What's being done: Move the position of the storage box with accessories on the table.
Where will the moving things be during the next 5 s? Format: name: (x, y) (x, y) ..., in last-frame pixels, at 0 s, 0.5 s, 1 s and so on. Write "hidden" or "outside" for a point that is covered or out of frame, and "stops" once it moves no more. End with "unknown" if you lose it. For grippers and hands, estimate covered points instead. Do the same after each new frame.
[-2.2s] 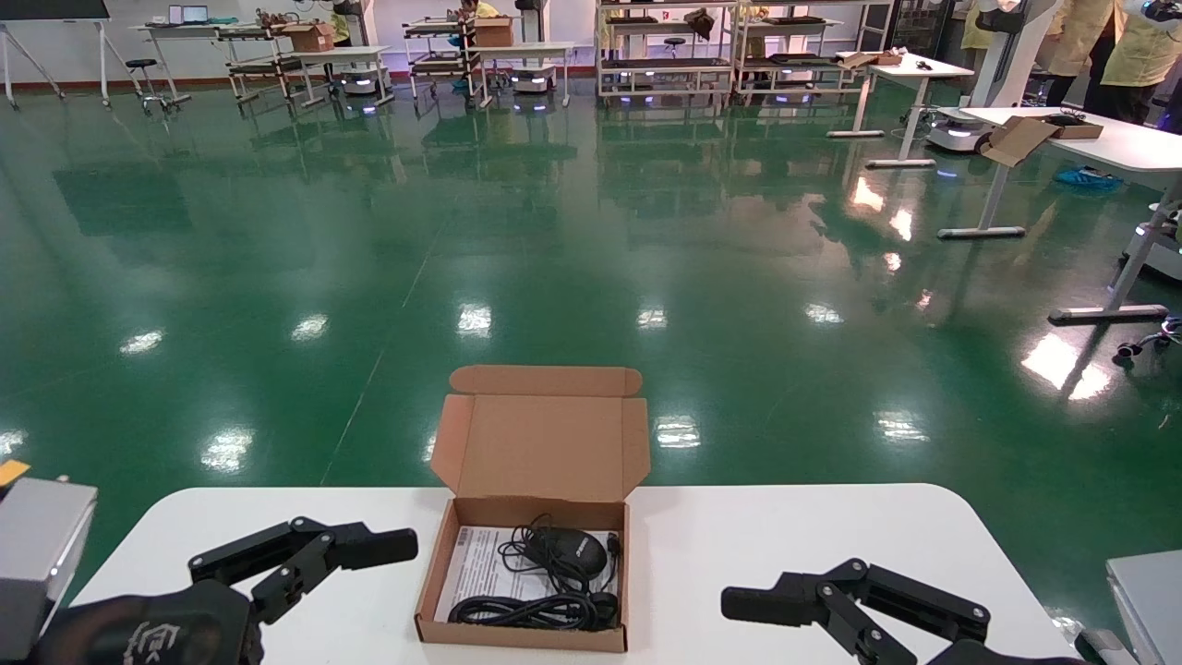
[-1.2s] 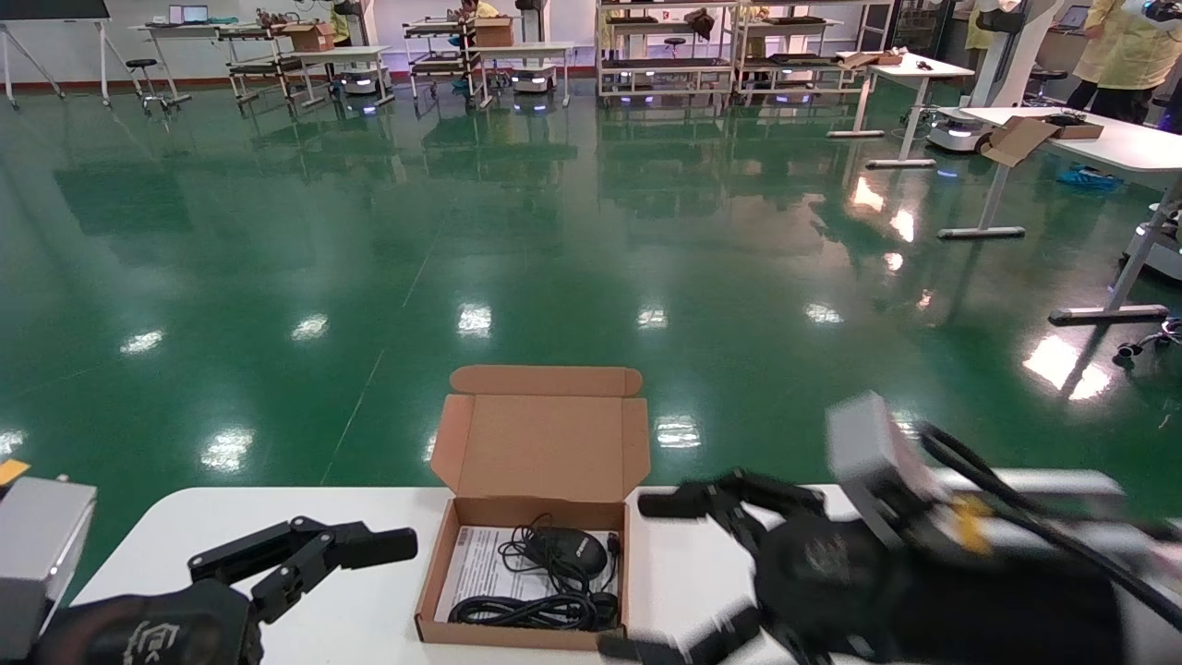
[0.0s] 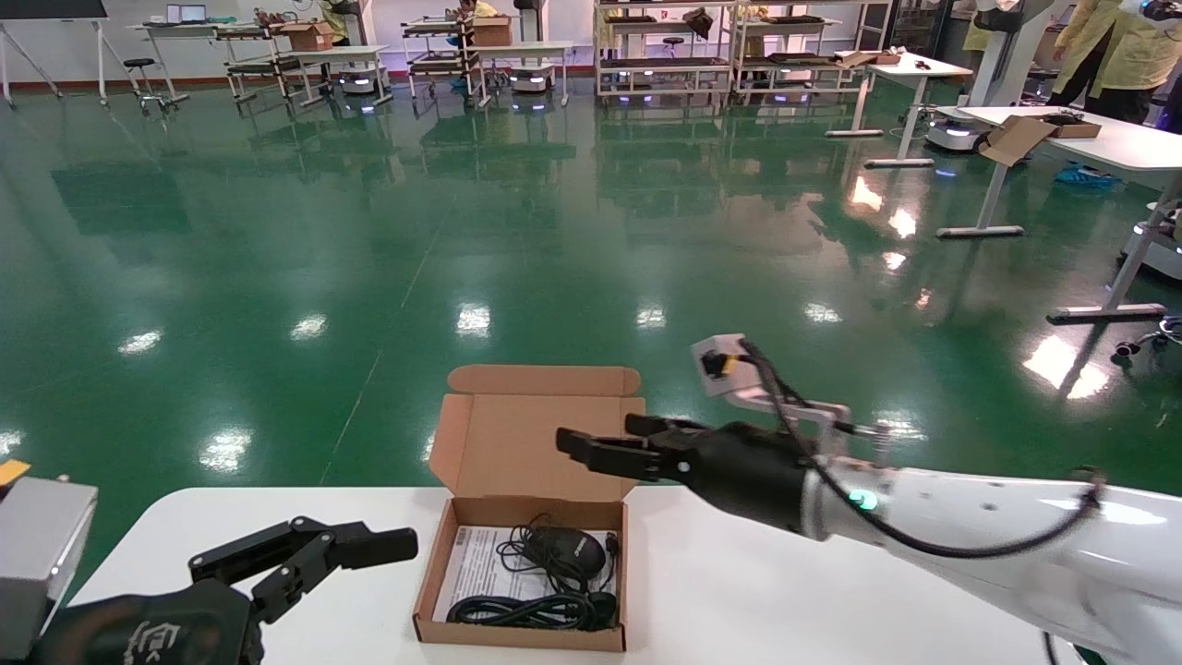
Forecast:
open cardboard box with accessories: (534, 510) (534, 510) (534, 510) (534, 510) (534, 510) (534, 510) (534, 510) (517, 517) (503, 483) (541, 376) (664, 308)
robot's right gripper: (612, 444) (581, 472) (607, 537) (632, 573) (633, 568) (631, 579) (628, 583) (629, 584) (625, 528) (667, 412) (799, 360)

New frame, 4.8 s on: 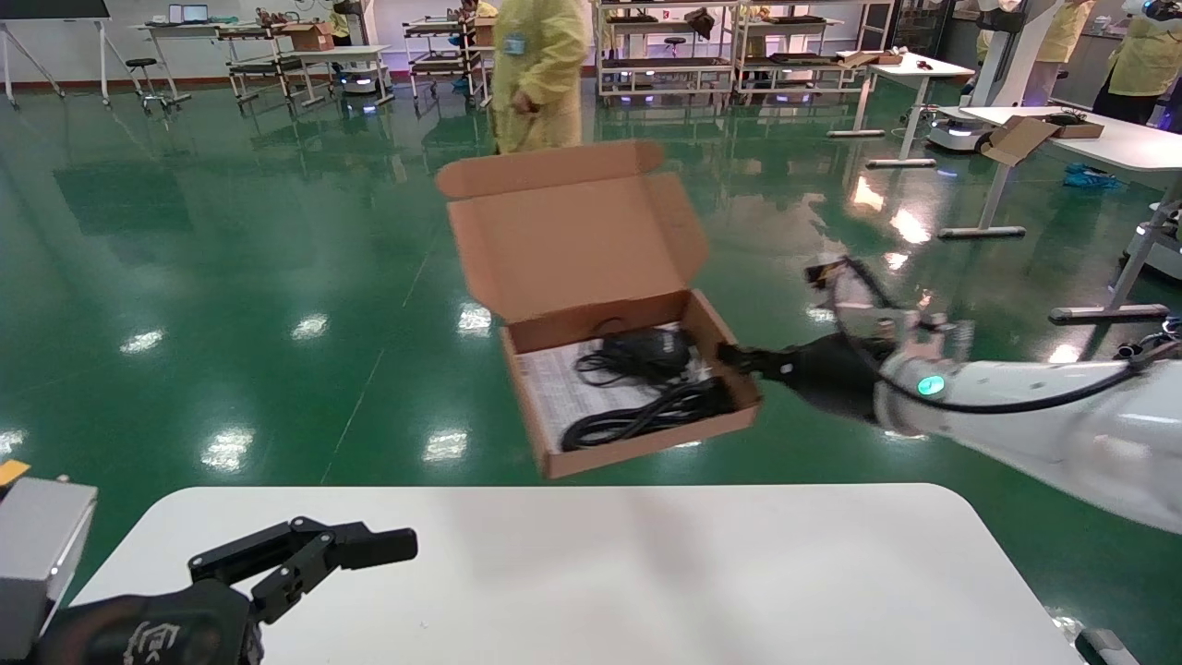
open cardboard box with accessories: (598, 305) (763, 312) (888, 370) (912, 461) (925, 519) (918, 514) (947, 495) (915, 490) (903, 492) (903, 503) (903, 504)
robot's right gripper: (735, 367) (896, 362) (1028, 429) (1052, 521) (1071, 587) (1058, 579) (1086, 566) (1041, 559) (1029, 562) (1025, 554) (978, 452)

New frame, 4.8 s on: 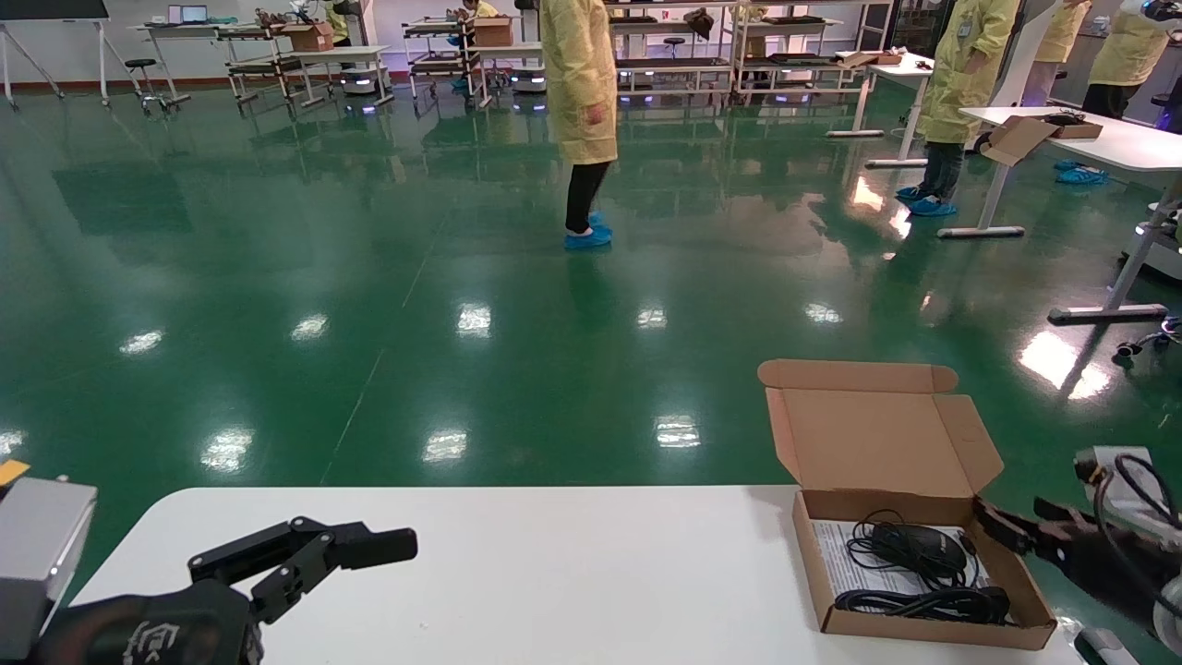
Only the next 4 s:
robot's right gripper: (1008, 500) (896, 387) (857, 361) (831, 358) (808, 388) (789, 486) outside outside outside

